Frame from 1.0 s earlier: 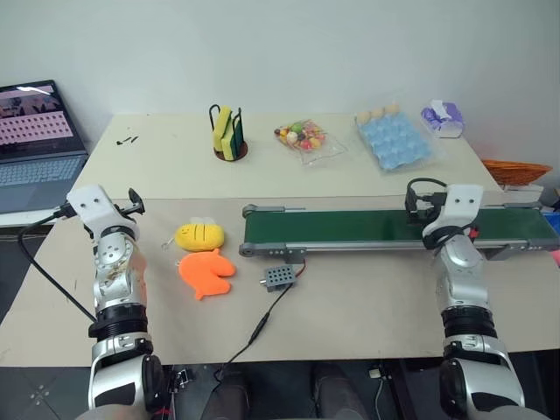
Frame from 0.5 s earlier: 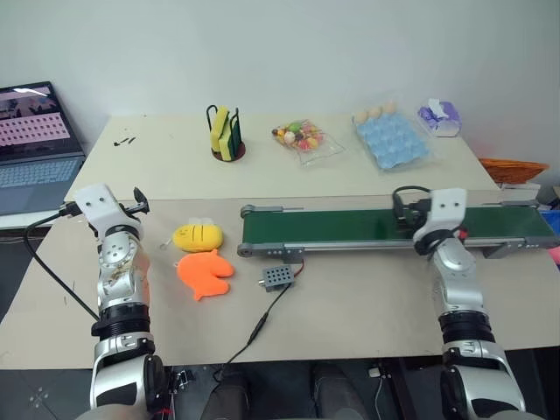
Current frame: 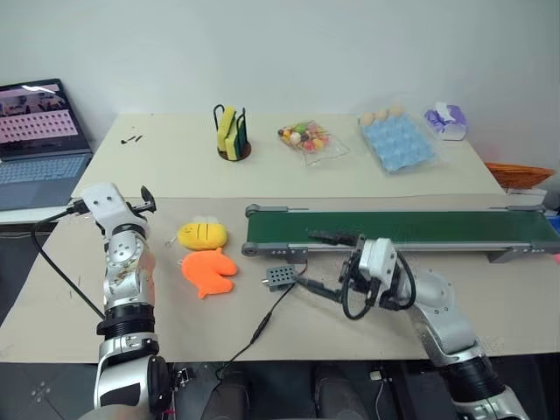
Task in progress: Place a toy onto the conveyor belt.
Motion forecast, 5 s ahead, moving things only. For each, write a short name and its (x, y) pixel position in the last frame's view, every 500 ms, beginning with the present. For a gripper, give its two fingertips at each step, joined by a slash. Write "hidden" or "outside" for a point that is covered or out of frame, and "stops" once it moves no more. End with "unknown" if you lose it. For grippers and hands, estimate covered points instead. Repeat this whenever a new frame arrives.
orange plush fish: (208, 272) (208, 272) (208, 272) (214, 271) (217, 271) (219, 247) (223, 217) (226, 186) (251, 208) (253, 218) (236, 225)
left gripper: (98, 194)/(143, 186) (129, 222)/(150, 223) (161, 250)/(156, 261) (191, 259)/(185, 274) (210, 249)/(202, 265) (216, 230)/(210, 243) (225, 206)/(220, 216) (233, 181)/(230, 188) (261, 206)/(257, 213) (273, 206)/(274, 221) (280, 197)/(286, 219)
right gripper: (292, 277)/(308, 234) (290, 289)/(303, 246) (287, 301)/(298, 258) (289, 291)/(303, 252) (288, 289)/(303, 250) (287, 288)/(302, 250) (286, 288)/(301, 250) (284, 287)/(300, 250) (286, 284)/(302, 248) stops

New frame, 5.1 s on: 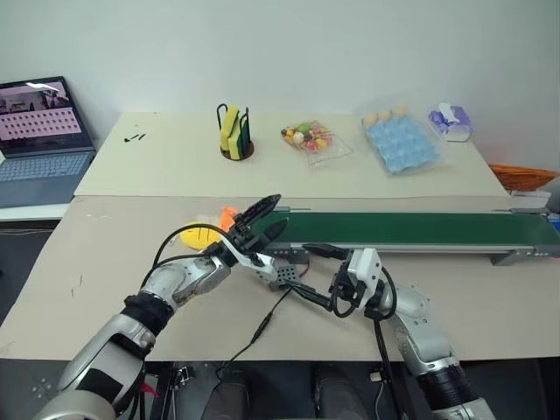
orange plush fish: (233, 227) (231, 228) (230, 228) (227, 227) (242, 219) (257, 212) (272, 204) (277, 218) (300, 220) (346, 220) (389, 219)
left gripper: (281, 195)/(289, 219) (183, 167)/(222, 165) (212, 216)/(238, 205) (207, 225)/(245, 225) (227, 219)/(253, 221) (248, 213)/(259, 217) (269, 206)/(265, 213) (276, 219)/(270, 227) (270, 191)/(281, 227) (250, 190)/(274, 223) (255, 199)/(277, 229)

